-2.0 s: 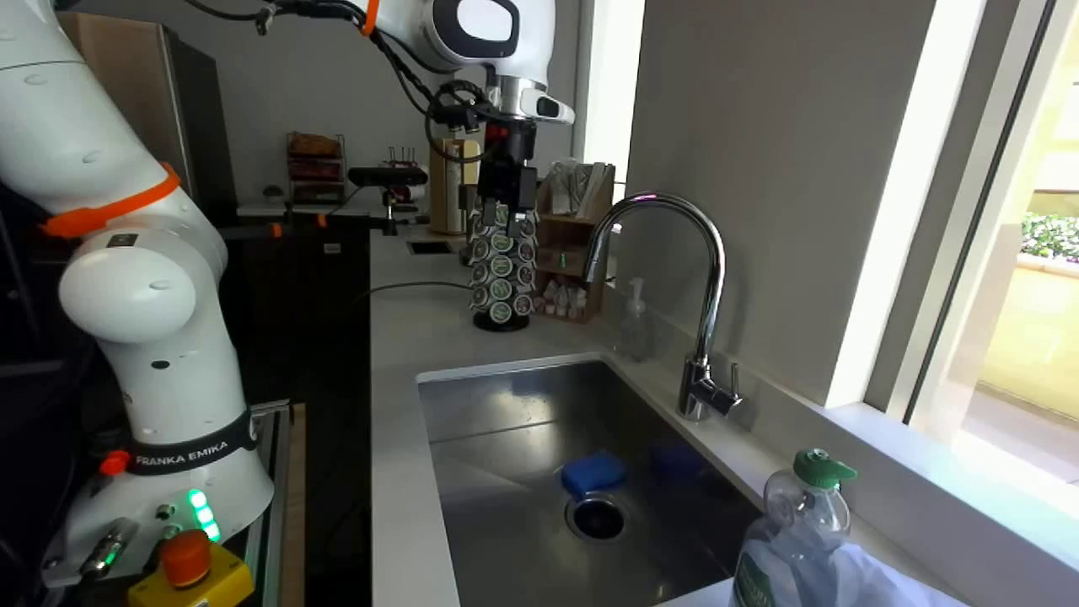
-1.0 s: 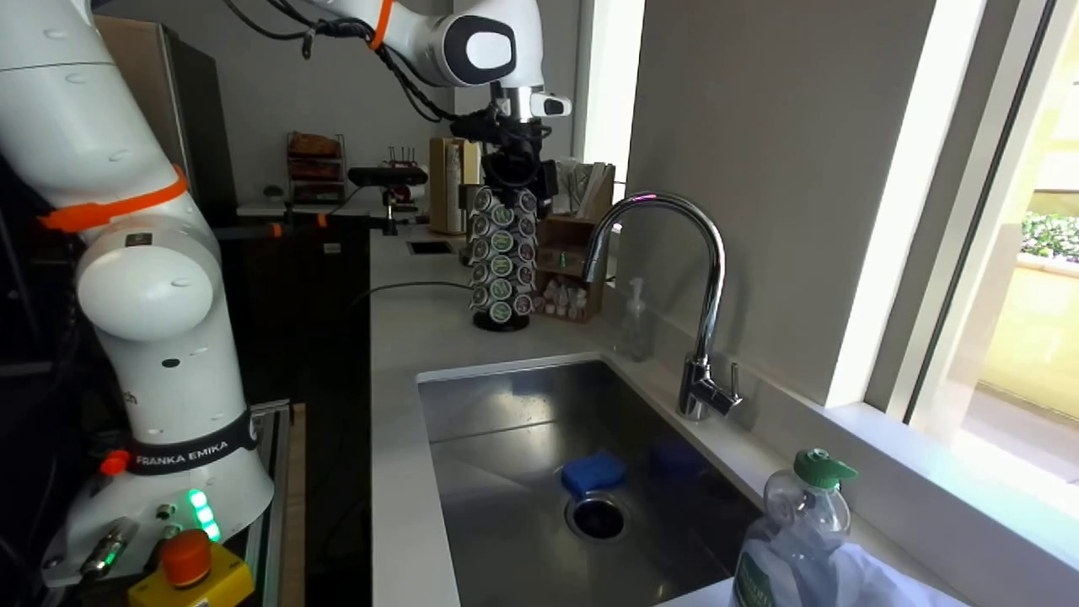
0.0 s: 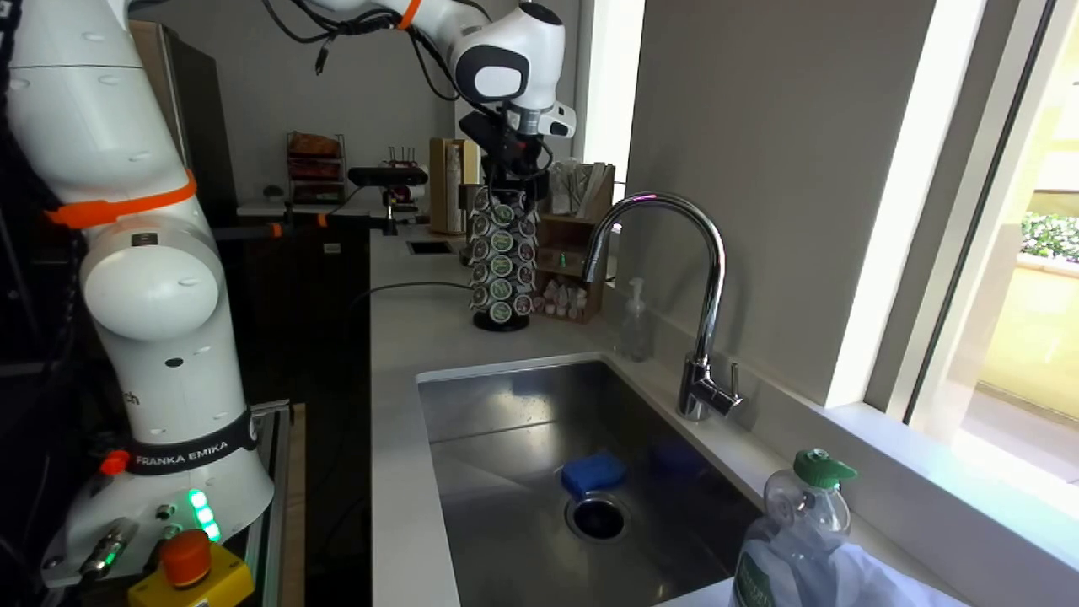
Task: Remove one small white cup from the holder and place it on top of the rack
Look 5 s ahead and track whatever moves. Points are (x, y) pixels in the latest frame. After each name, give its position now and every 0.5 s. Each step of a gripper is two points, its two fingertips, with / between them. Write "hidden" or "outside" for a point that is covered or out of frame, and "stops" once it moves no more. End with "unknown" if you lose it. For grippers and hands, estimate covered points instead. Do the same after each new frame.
gripper: (528, 210)/(502, 187) (525, 216)/(500, 191) (533, 213)/(510, 188) (527, 216)/(511, 186) (522, 221)/(509, 189) (518, 222)/(505, 190) (508, 228)/(495, 197) stops

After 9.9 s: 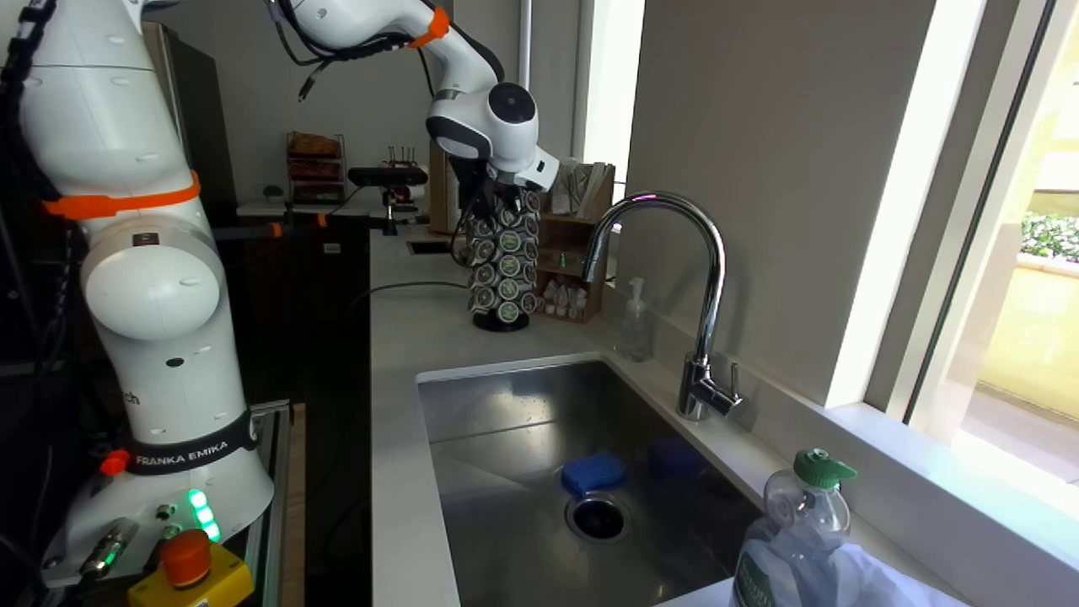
small white coffee pod cup: (509, 216) (509, 216) (512, 215) (515, 213) (517, 210) (518, 205) (519, 199) (521, 194) (518, 187) (513, 187) (514, 178)
gripper: (509, 209)/(508, 207) (507, 209)/(506, 207) (509, 208)/(508, 206) (514, 206)/(513, 205) (515, 203)/(513, 202) (517, 200)/(516, 198) (519, 190)/(517, 188) (521, 183)/(519, 182) (519, 174)/(517, 174) (512, 174)/(510, 174) (516, 166)/(514, 166)

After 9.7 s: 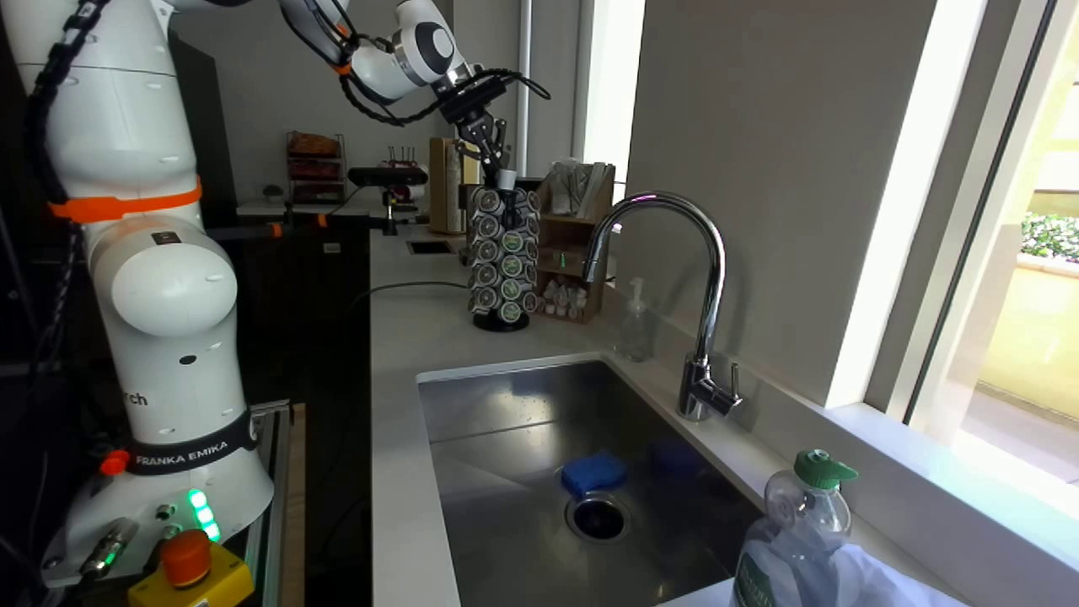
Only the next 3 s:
gripper: (501, 168)/(499, 169) (501, 168)/(499, 169) (509, 162)/(490, 174) (513, 150)/(483, 169) (515, 134)/(484, 154) (514, 120)/(483, 139) (514, 111)/(483, 129)

